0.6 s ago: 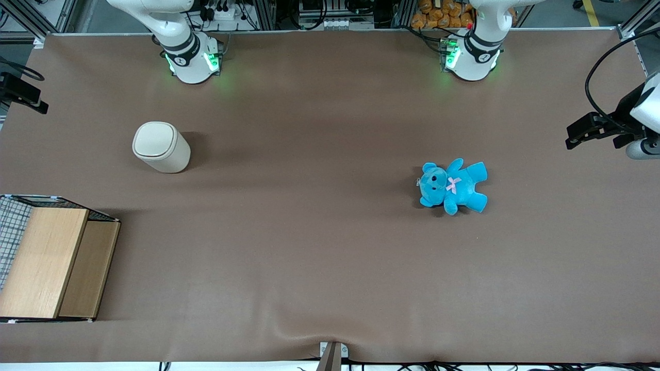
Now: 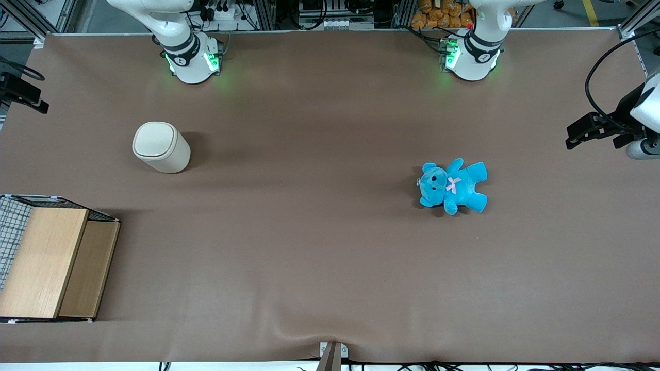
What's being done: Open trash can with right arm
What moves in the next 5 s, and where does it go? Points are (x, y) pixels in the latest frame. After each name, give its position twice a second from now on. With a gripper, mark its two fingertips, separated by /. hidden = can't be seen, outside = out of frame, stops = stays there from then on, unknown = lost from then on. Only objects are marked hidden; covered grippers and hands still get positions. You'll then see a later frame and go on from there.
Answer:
gripper: (2, 108)/(46, 109) (13, 105)/(55, 106) (45, 116)/(83, 116) (80, 123)/(112, 123) (106, 125)/(133, 125) (128, 130)/(132, 131) (134, 136)/(135, 136) (138, 138)/(138, 138) (139, 138)/(139, 138) (139, 138)/(139, 138) (135, 131)/(135, 131)

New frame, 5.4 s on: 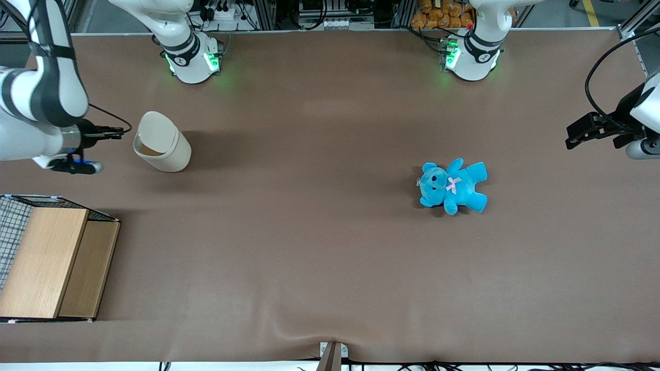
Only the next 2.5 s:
gripper: (121, 131)/(122, 131) (81, 150)/(81, 150) (59, 152)/(62, 152) (23, 141)/(58, 140) (14, 109)/(56, 111) (11, 93)/(54, 94)

